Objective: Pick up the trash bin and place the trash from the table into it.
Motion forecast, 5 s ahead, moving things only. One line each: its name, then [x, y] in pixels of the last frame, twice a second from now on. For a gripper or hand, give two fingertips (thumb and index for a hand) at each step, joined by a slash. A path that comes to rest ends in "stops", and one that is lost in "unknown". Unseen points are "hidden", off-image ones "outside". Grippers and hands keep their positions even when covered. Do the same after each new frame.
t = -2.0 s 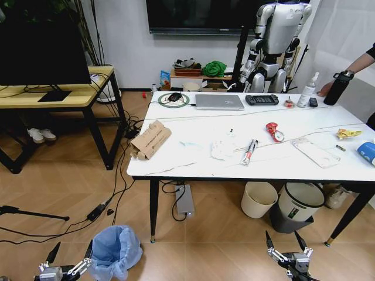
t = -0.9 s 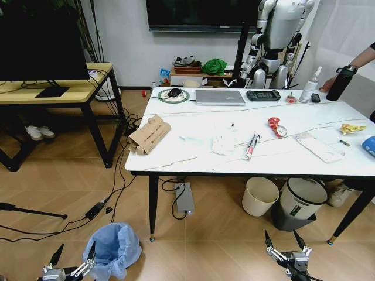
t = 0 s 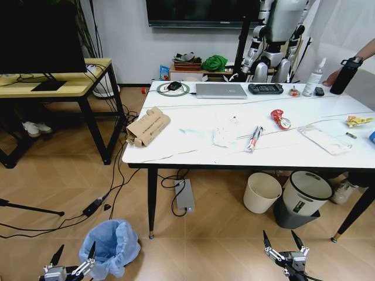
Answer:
trash bin with blue liner: [110, 249] [108, 248] [107, 246] [105, 245] [104, 243] [103, 242] stops
squeezed toothpaste tube: [254, 139] [255, 135] [257, 131] [258, 126] [260, 122] [262, 117] [263, 114] [265, 110] stops
crumpled white tissue: [225, 134] [226, 129] [227, 125] [228, 121] [229, 117] [230, 111] [231, 108] [232, 104] stops
flattened brown cardboard box: [148, 127] [147, 122] [146, 118] [145, 114] [144, 109] [144, 105] [143, 101] [142, 97] stops
human hand: [329, 86]/[322, 84] [330, 83]/[324, 80] [332, 80]/[326, 77] [334, 76]/[328, 74] [336, 73]/[329, 71] [337, 70]/[331, 67] [339, 67]/[332, 65] [340, 65]/[334, 63] stops
robot's left gripper: [65, 246]/[92, 243] [64, 248]/[92, 244] [64, 248]/[92, 244] [64, 248]/[92, 245] [64, 248]/[92, 245] [64, 249]/[92, 245] [62, 250]/[90, 246] [35, 248]/[62, 239] [48, 239]/[71, 229] [67, 235]/[86, 226] [72, 237]/[82, 232]
robot's right gripper: [290, 232]/[266, 234] [290, 232]/[266, 234] [290, 233]/[265, 234] [289, 233]/[265, 234] [289, 233]/[265, 234] [289, 233]/[265, 235] [288, 233]/[264, 235] [272, 236]/[249, 236] [267, 244]/[244, 244] [268, 243]/[245, 243] [267, 240]/[244, 240]

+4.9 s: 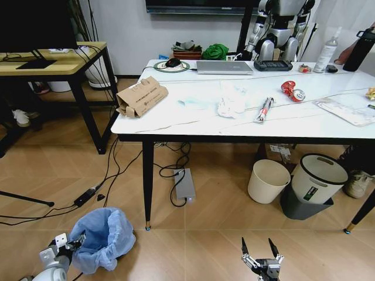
trash bin with blue liner: [101, 239] [100, 242] [103, 244] [119, 243] [126, 248] [132, 254] [134, 253] [136, 253] stops
squeezed toothpaste tube: [264, 110] [264, 110] [264, 110] [264, 111] [264, 114] [262, 120] [260, 124] [258, 129] [257, 133] [255, 137] [254, 141]
crumpled white tissue: [231, 104] [231, 104] [231, 104] [231, 105] [232, 108] [230, 114] [229, 119] [228, 123] [227, 128] [226, 132] [225, 137]
flattened brown cardboard box: [142, 97] [141, 97] [141, 97] [142, 98] [143, 101] [144, 107] [146, 111] [146, 116] [147, 121] [148, 125] [149, 129]
human hand: [340, 64]/[334, 62] [340, 64]/[333, 62] [339, 65]/[333, 62] [339, 65]/[333, 63] [340, 68]/[334, 66] [338, 72]/[331, 69] [336, 75]/[329, 73] [334, 78]/[327, 76] [332, 82]/[326, 79] [331, 85]/[324, 82] [329, 88]/[322, 85]
robot's left gripper: [71, 237]/[83, 232] [77, 236]/[79, 235] [69, 237]/[69, 237] [84, 237]/[84, 237] [93, 238]/[93, 238] [101, 245]/[101, 245] [104, 245]/[104, 245] [105, 244]/[105, 244] [106, 241]/[106, 241] stops
robot's right gripper: [267, 240]/[244, 241] [267, 240]/[244, 240] [268, 240]/[245, 240] [267, 239]/[244, 239] [272, 239]/[249, 239] stops

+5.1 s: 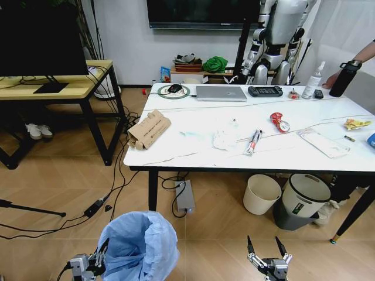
squeezed toothpaste tube: [253, 142] [252, 146] [251, 149] [249, 153] [248, 157] [247, 160] [246, 162] [245, 164] stops
crumpled white tissue: [224, 138] [224, 141] [223, 145] [222, 149] [221, 153] [221, 156] [220, 159] [220, 160] stops
flattened brown cardboard box: [149, 130] [149, 133] [151, 137] [151, 141] [152, 144] [152, 148] [153, 150] [153, 153] stops
human hand: [328, 88]/[322, 86] [327, 91]/[321, 89] [325, 94]/[319, 92] [323, 97]/[317, 95] [322, 100]/[315, 98] [320, 103]/[314, 101] [319, 105]/[312, 103] [318, 107]/[312, 104] stops
robot's right gripper: [274, 238]/[250, 239] [274, 238]/[250, 239] [275, 238]/[251, 239] [273, 239]/[249, 240] [274, 240]/[250, 241] [274, 241]/[249, 242] [274, 241]/[250, 242] [274, 241]/[249, 242] [273, 241]/[249, 242] [274, 234]/[250, 235] [280, 182]/[261, 181]

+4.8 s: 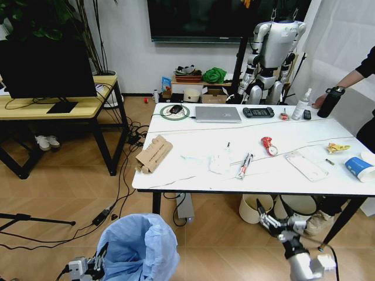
trash bin with blue liner: [137, 253] [135, 255] [136, 253] [137, 251] [142, 247] [145, 241] [141, 237] [137, 235] stops
squeezed toothpaste tube: [244, 166] [244, 166] [245, 166] [245, 165] [247, 155] [213, 147] [141, 172] [97, 203] [104, 216] [132, 243] [138, 248]
robot's left gripper: [106, 245]/[106, 245] [103, 246]/[103, 246] [102, 247]/[102, 247] [104, 245]/[104, 245] [106, 242]/[106, 242] [113, 230]/[113, 230] [110, 228]/[110, 228] [104, 226]/[104, 226] [103, 225]/[103, 225] stops
robot's right gripper: [281, 202]/[259, 202] [267, 167]/[249, 163] [252, 169]/[236, 166] [251, 172]/[244, 171] [249, 170]/[249, 170] [221, 149]/[221, 149] [139, 186]/[139, 187] [108, 218]/[108, 218] [124, 220]/[120, 226] [134, 181]/[118, 191] [193, 148]/[174, 152]

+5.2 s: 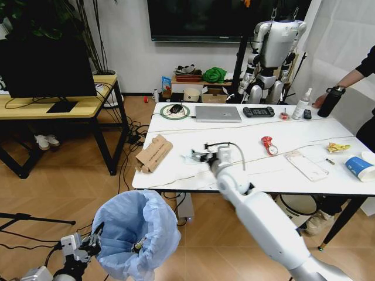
trash bin with blue liner: [136, 234] [136, 234] [136, 234] [136, 234] [137, 234] [136, 234] [133, 234] [130, 234] [128, 235] stops
crumpled white tissue: [220, 162] [220, 162] [220, 161] [208, 160] [164, 156] [128, 208] [129, 237] [126, 237] [123, 237] stops
human hand: [318, 108]/[312, 106] [318, 108]/[312, 105] [323, 109]/[318, 106] [343, 113]/[340, 112] [361, 120]/[365, 126] [364, 122]/[369, 129] [359, 120]/[363, 126] [352, 118]/[352, 120] [345, 115]/[342, 114] [336, 113]/[331, 110] [326, 110]/[321, 108]
robot's left gripper: [102, 224]/[102, 224] [102, 223]/[102, 223] [102, 223]/[102, 223] [102, 224]/[103, 224] [103, 224]/[103, 224] [101, 227]/[102, 227] [100, 227]/[100, 227] [90, 229]/[90, 229] stops
robot's right gripper: [215, 149]/[196, 150] [233, 157]/[215, 158] [228, 161]/[220, 161] [220, 160]/[220, 160] [168, 157]/[168, 157] [121, 208]/[120, 209] [133, 183]/[117, 196] [149, 151]/[127, 158] [151, 154]/[131, 162] [158, 160]/[140, 168] [159, 163]/[147, 168]

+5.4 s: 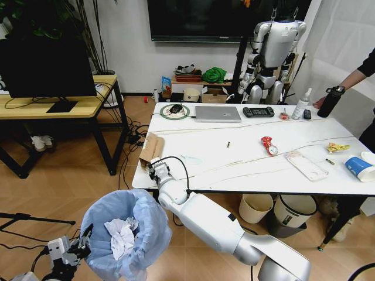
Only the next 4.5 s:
flattened brown cardboard box: [151, 152] [138, 155] [122, 163] [107, 171] [93, 205] [100, 208] [100, 226] [104, 229] [117, 227] [134, 223]
robot's right gripper: [158, 163]/[153, 165] [160, 160]/[160, 160] [159, 140]/[159, 140] [143, 174]/[143, 174] [129, 219]/[129, 219] [134, 220]/[134, 220] [139, 216]/[131, 226] [154, 205]/[134, 229] [167, 200]/[147, 225] [177, 193]/[157, 217]

